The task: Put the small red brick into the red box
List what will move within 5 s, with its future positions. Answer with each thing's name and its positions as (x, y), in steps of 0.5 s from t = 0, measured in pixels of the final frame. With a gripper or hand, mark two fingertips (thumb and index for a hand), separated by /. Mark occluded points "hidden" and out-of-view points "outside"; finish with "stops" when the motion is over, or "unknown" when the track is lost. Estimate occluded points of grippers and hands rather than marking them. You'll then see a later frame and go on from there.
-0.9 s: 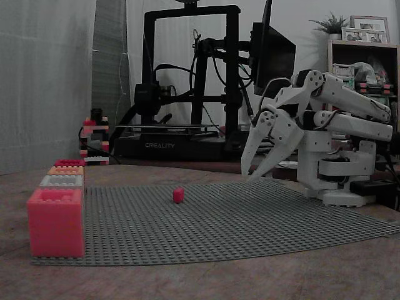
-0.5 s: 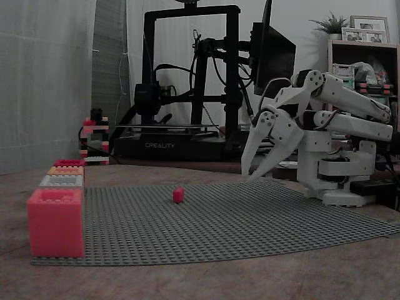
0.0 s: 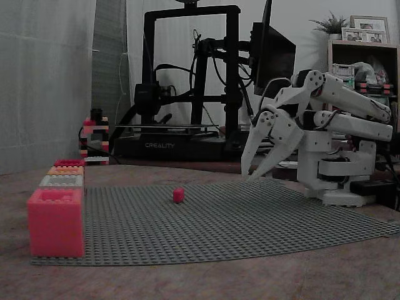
small red brick: (179, 195) (179, 195) (179, 195) (179, 195) (179, 195) (161, 184) (104, 148) (72, 144) hidden hidden hidden
human hand on the left: outside outside (342, 115)/(335, 117) (336, 122)/(329, 124) (334, 125)/(326, 126) (330, 119)/(323, 121) outside outside outside (329, 98)/(321, 99) outside
human hand on the right: outside outside (372, 102)/(366, 98) (367, 98)/(362, 95) (365, 97)/(360, 94) (364, 97)/(358, 94) (355, 98)/(350, 98) (351, 99)/(346, 100) (352, 99)/(346, 100) (369, 92)/(362, 91) (388, 111)/(381, 111)
gripper: (247, 180)/(247, 180) (242, 156)/(242, 156) (210, 136)/(203, 132) (187, 182)/(173, 179) (186, 196)/(174, 194) (172, 190)/(168, 189) (107, 142)/(104, 139) (75, 145)/(73, 142) (71, 153)/(66, 146) (98, 129)/(98, 129) (234, 171)/(234, 171)

